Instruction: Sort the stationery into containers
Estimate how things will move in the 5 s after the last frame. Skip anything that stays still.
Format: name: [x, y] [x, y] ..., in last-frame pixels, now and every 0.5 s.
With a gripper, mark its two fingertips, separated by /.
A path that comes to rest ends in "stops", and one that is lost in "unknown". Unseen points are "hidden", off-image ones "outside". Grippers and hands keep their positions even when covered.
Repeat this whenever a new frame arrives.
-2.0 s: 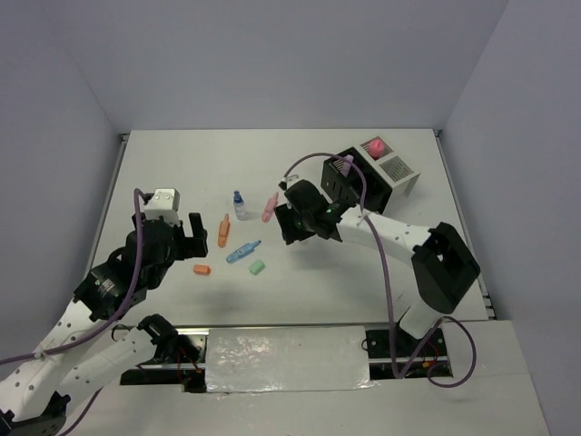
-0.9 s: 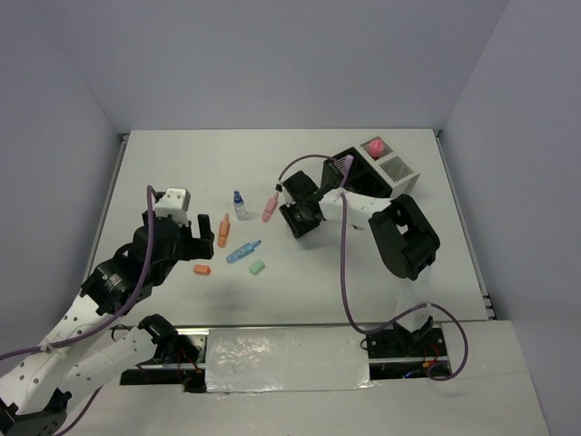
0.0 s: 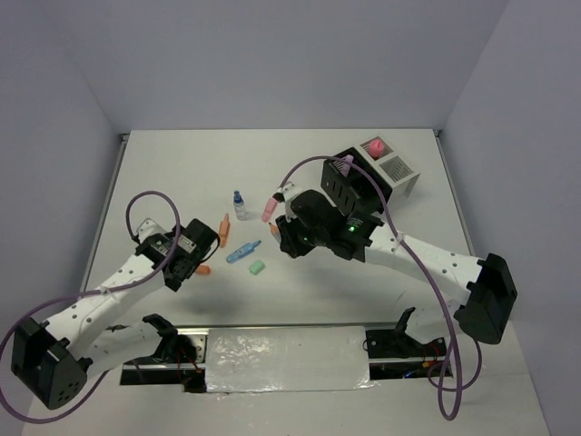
orange highlighter with grey barrel: [277, 234] [285, 245] [285, 249] [283, 251] [283, 253] [283, 255] [282, 258] [282, 260] [281, 262] [281, 265] [281, 267]
orange highlighter cap: [202, 270] [202, 270] [202, 271] [202, 272] [207, 272] [212, 272] [217, 272] [222, 272] [228, 272] [233, 272] [238, 272]
robot's left gripper: [176, 276]/[196, 251] [182, 274]/[195, 253] [191, 275]/[201, 261] [197, 270]/[198, 267] [231, 214]/[237, 210] [253, 220]/[261, 218] [259, 215]/[266, 213] [262, 214]/[265, 219] [262, 227]/[261, 236] stops
robot's right gripper: [283, 248]/[289, 244] [291, 259]/[297, 254] [290, 263]/[296, 258] [289, 264]/[294, 259] [283, 279]/[290, 274] [281, 260]/[289, 257] [276, 273]/[282, 268] [275, 273]/[277, 267] [271, 292]/[269, 284] [270, 281]/[270, 273] [269, 279]/[269, 272]

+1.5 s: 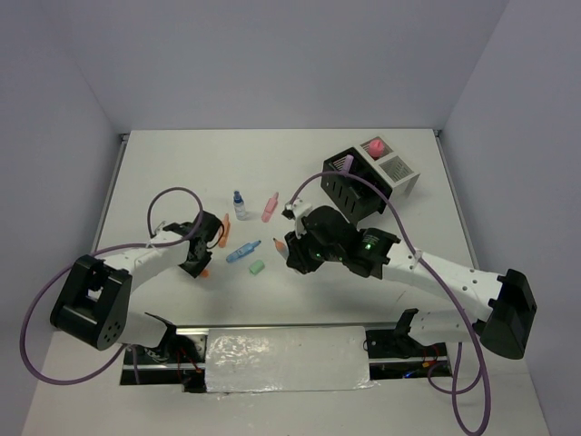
orange highlighter with grey barrel: [283, 251] [283, 253] [283, 255] [282, 258] [282, 260] [281, 262] [281, 265] [281, 267] [280, 269] [280, 272] [280, 274]
orange highlighter cap: [202, 272] [207, 272] [212, 272] [217, 272] [222, 272] [228, 272] [233, 272] [238, 272] [243, 272] [248, 272] [253, 272]
robot's left gripper: [196, 271]/[198, 267] [228, 219]/[234, 214] [253, 220]/[260, 217] [258, 215]/[266, 214] [263, 214]/[266, 219] [261, 226]/[260, 235] [261, 229]/[260, 239] [261, 226]/[261, 235] [262, 227]/[262, 236] [259, 226]/[259, 234] [267, 219]/[269, 241]
robot's right gripper: [289, 264]/[294, 259] [285, 278]/[291, 274] [281, 261]/[289, 257] [277, 272]/[283, 268] [275, 272]/[278, 266] [271, 292]/[270, 284] [270, 281]/[270, 273] [269, 280]/[269, 272] [269, 276]/[269, 268] [265, 263]/[265, 254] [263, 255]/[262, 246]

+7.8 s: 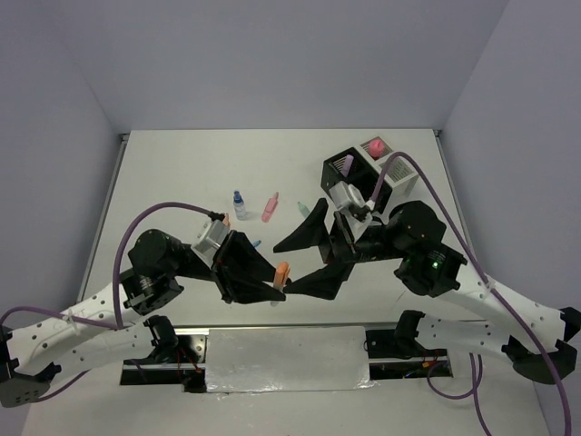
orange highlighter with grey barrel: [278, 287] [277, 284] [277, 281] [276, 277] [276, 274] [275, 271] [275, 268] [275, 264] [274, 261] [274, 258] [274, 256]
orange highlighter cap: [282, 272] [281, 268] [280, 265] [280, 262] [279, 258] [278, 255] [277, 252] [276, 248] [275, 245] [274, 242] [274, 239]
robot's left gripper: [290, 283]/[285, 295] [290, 285]/[285, 298] [291, 291]/[284, 303] [291, 287]/[285, 300] [297, 257]/[292, 281] [291, 243]/[294, 264] [293, 251]/[294, 257] [288, 252]/[289, 258] [286, 255]/[287, 262] [286, 256]/[286, 262] [288, 252]/[289, 258]
robot's right gripper: [283, 288]/[274, 250] [285, 297]/[272, 273] [278, 292]/[274, 282] [279, 290]/[274, 280] [272, 263]/[270, 253] [271, 247]/[272, 239] [277, 240]/[279, 232] [275, 241]/[276, 233] [267, 252]/[267, 244] [269, 254]/[270, 245] [273, 264]/[273, 243]

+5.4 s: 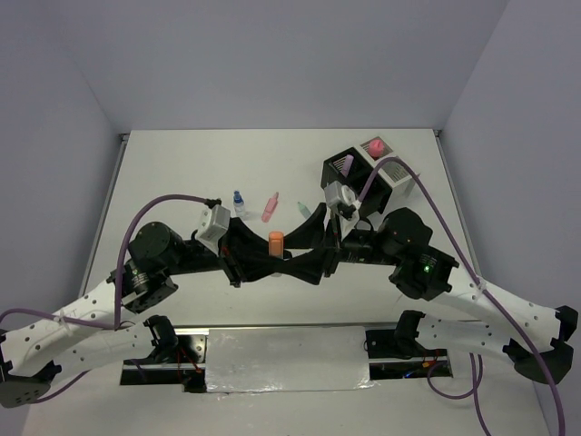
orange highlighter with grey barrel: [276, 259] [275, 256] [274, 254] [272, 251] [271, 249] [270, 246] [269, 243] [281, 258] [283, 261] [288, 261] [288, 259]
orange highlighter cap: [276, 243] [274, 240] [272, 237] [271, 234] [269, 231] [267, 228] [265, 225] [282, 242] [285, 245] [292, 241] [293, 240]
robot's left gripper: [291, 256]/[291, 263] [279, 249]/[279, 256] [280, 245]/[281, 252] [280, 243]/[281, 250] [281, 230]/[284, 254] [279, 238]/[280, 248] [280, 245]/[280, 251] [290, 262]/[290, 268] [292, 264]/[292, 270] [296, 263]/[296, 269] [295, 258]/[295, 264]
robot's right gripper: [273, 266]/[273, 245] [273, 277]/[273, 251] [270, 269]/[269, 254] [269, 263]/[269, 259] [270, 261]/[270, 257] [273, 257]/[273, 253] [275, 274]/[275, 241] [279, 237]/[283, 200] [267, 242]/[270, 220] [270, 245]/[271, 238] [269, 247]/[269, 239]

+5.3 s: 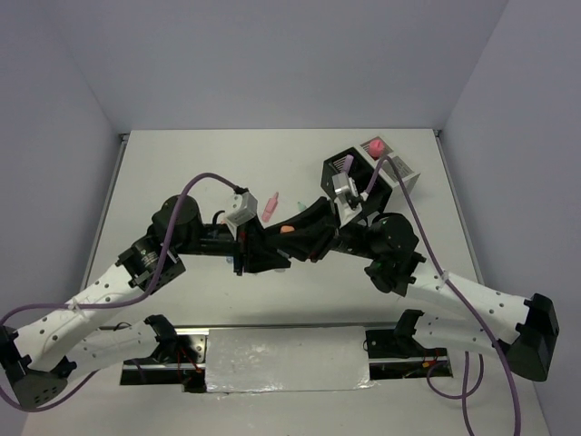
orange highlighter with grey barrel: [283, 253] [277, 242] [275, 238] [299, 209] [343, 161] [348, 152] hidden [343, 171] stops
orange highlighter cap: [287, 234] [279, 222] [275, 220] [300, 193] [347, 147] [351, 138] [353, 140] [339, 162] stops
robot's left gripper: [290, 254]/[290, 259] [287, 241]/[287, 246] [283, 245]/[283, 250] [256, 205]/[277, 219] [224, 232]/[251, 241] [217, 242]/[241, 257] [221, 245]/[243, 261] [219, 243]/[242, 260] [194, 242]/[225, 245] [202, 243]/[232, 248] [206, 244]/[235, 249]
robot's right gripper: [261, 242]/[261, 235] [264, 239]/[266, 226] [265, 239]/[266, 233] [306, 187]/[311, 186] [360, 148]/[365, 149] [344, 146]/[349, 146] [345, 145]/[355, 146] [348, 128]/[369, 129] [288, 199]/[309, 191] [304, 223]/[321, 215] [309, 220]/[314, 218]

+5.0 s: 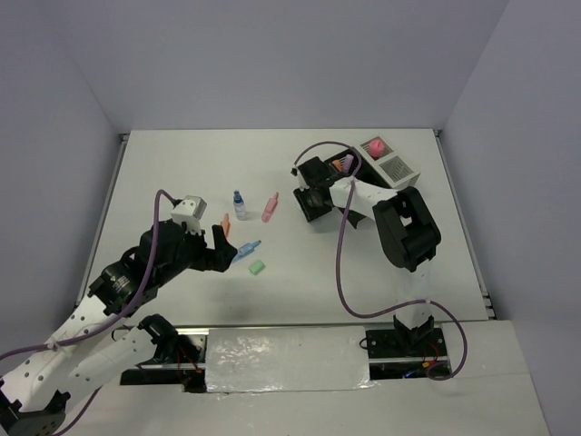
green highlighter with grey barrel: hidden hidden [323, 219] [334, 238] [326, 244] [314, 252] [294, 262] [275, 265] [263, 253] [263, 251] [261, 246]
green highlighter cap: [257, 267] [257, 267] hidden hidden [255, 266] hidden [251, 211] [247, 216] stops
robot's left gripper: [206, 244]/[235, 249] [226, 249]/[255, 256] [243, 261]/[264, 268] [248, 261]/[266, 268] [254, 262]/[261, 265] [261, 236]/[269, 237] [250, 199]/[252, 204] [246, 203]/[245, 210] stops
robot's right gripper: [308, 221]/[316, 217] [313, 232]/[319, 230] [331, 236]/[338, 234] [333, 247]/[339, 245] [329, 251]/[336, 248] [313, 260]/[318, 257] [294, 270]/[293, 266] [276, 277]/[274, 270] [263, 263]/[263, 256] [263, 261]/[263, 255] [263, 256]/[264, 250]

